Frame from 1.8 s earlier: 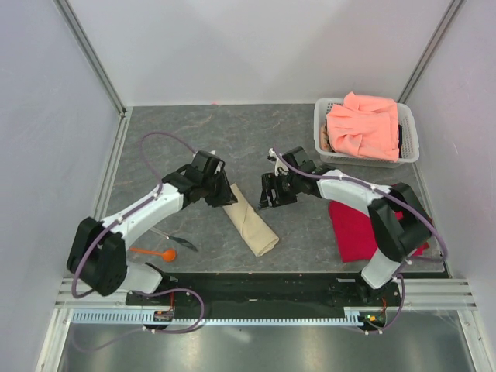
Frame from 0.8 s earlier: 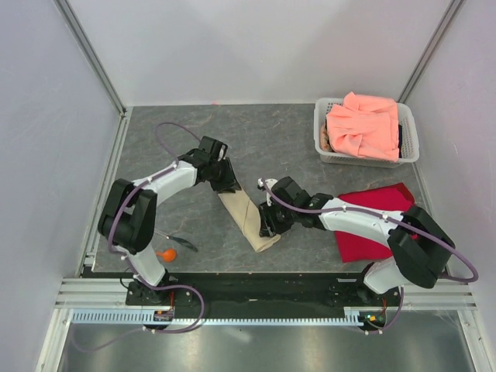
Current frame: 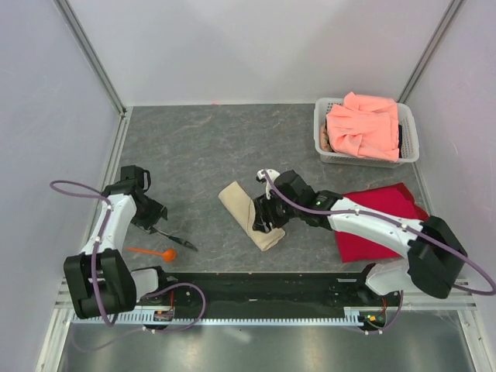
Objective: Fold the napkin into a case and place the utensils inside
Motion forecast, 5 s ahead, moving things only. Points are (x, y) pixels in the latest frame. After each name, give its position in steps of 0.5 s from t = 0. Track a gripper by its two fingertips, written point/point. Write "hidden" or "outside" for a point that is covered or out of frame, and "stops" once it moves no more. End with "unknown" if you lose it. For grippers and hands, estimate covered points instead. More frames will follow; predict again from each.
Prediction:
metal knife: (172, 238) (172, 238) (175, 235) (205, 228) (217, 225) (220, 223) (227, 221) (230, 221) (231, 221) stops
robot's left gripper: (158, 230)/(165, 220) (156, 239)/(162, 229) (163, 228)/(163, 228) (193, 211)/(193, 211) (210, 210)/(210, 210) (210, 208)/(212, 207) (207, 194)/(221, 182) (204, 196)/(220, 185) (215, 190)/(215, 190) (208, 201)/(209, 200) (205, 203)/(206, 202)
robot's right gripper: (253, 228)/(264, 221) (255, 226)/(266, 218) (255, 228)/(269, 219) (229, 225)/(243, 215) (223, 233)/(232, 228) (224, 232)/(224, 232) (235, 232)/(235, 232) (242, 231)/(242, 231) (240, 227)/(240, 227) (226, 220)/(237, 210) (225, 225)/(230, 219)

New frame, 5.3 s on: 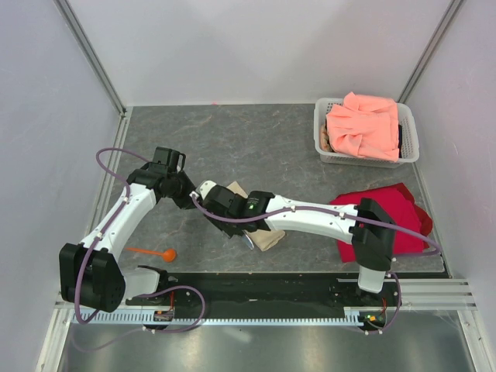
metal knife: (231, 224) (251, 226) (263, 227) (270, 228) (276, 229) (274, 228) (264, 224) (259, 221) stops
robot's left gripper: (206, 203)/(206, 202) (202, 202)/(210, 194) (235, 189)/(236, 187) (236, 188)/(236, 188) (235, 191)/(235, 191) (235, 192)/(235, 192) (235, 193)/(235, 193) (235, 191)/(235, 191) (230, 185)/(234, 182) (221, 184)/(227, 180) (220, 189)/(227, 186)
robot's right gripper: (224, 229)/(230, 222) (232, 224)/(232, 224) (271, 224)/(271, 224) (276, 230)/(276, 230) (272, 232)/(272, 232) (268, 231)/(268, 231) (258, 224)/(258, 224) (254, 219)/(254, 219) (255, 215)/(261, 214) (256, 222)/(262, 219) (252, 214)/(256, 211)

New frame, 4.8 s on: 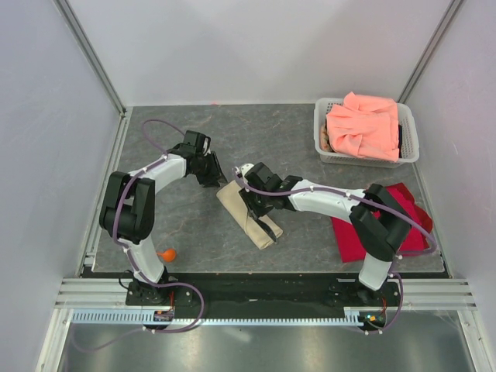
orange spoon: (155, 253) (155, 253) (155, 253) (155, 253) (155, 253) (155, 253) (158, 251) (182, 236) (206, 221) (216, 216) (233, 218)
robot's left gripper: (220, 185)/(227, 182) (222, 188)/(226, 186) (223, 189)/(226, 187) (225, 191)/(227, 190) (178, 192)/(195, 179) (156, 254)/(164, 233) (159, 256)/(160, 244) (162, 241)/(162, 241) (211, 217)/(211, 217) (221, 218)/(221, 218) (223, 218)/(223, 218)
robot's right gripper: (250, 214)/(255, 211) (251, 216)/(256, 212) (252, 218)/(255, 215) (249, 211)/(250, 211) (247, 207)/(266, 194) (248, 213)/(267, 199) (248, 208)/(268, 194) (248, 207)/(268, 194) (239, 227)/(254, 224) (230, 230)/(237, 229) (232, 232)/(232, 232)

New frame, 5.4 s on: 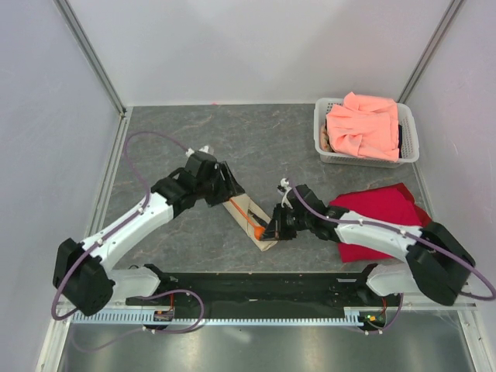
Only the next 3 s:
orange spoon: (249, 220) (273, 235) (274, 238) (272, 234) (270, 233) (263, 227) (255, 221)
robot's left gripper: (229, 197)/(243, 191) (230, 190)/(234, 189) (230, 188)/(233, 187) (230, 192)/(233, 191) stops
robot's right gripper: (261, 239)/(261, 239) (288, 254)/(288, 254) (289, 254)/(289, 254) (289, 249)/(289, 249) (286, 246)/(286, 246) (277, 241)/(277, 241) (267, 236)/(267, 236)

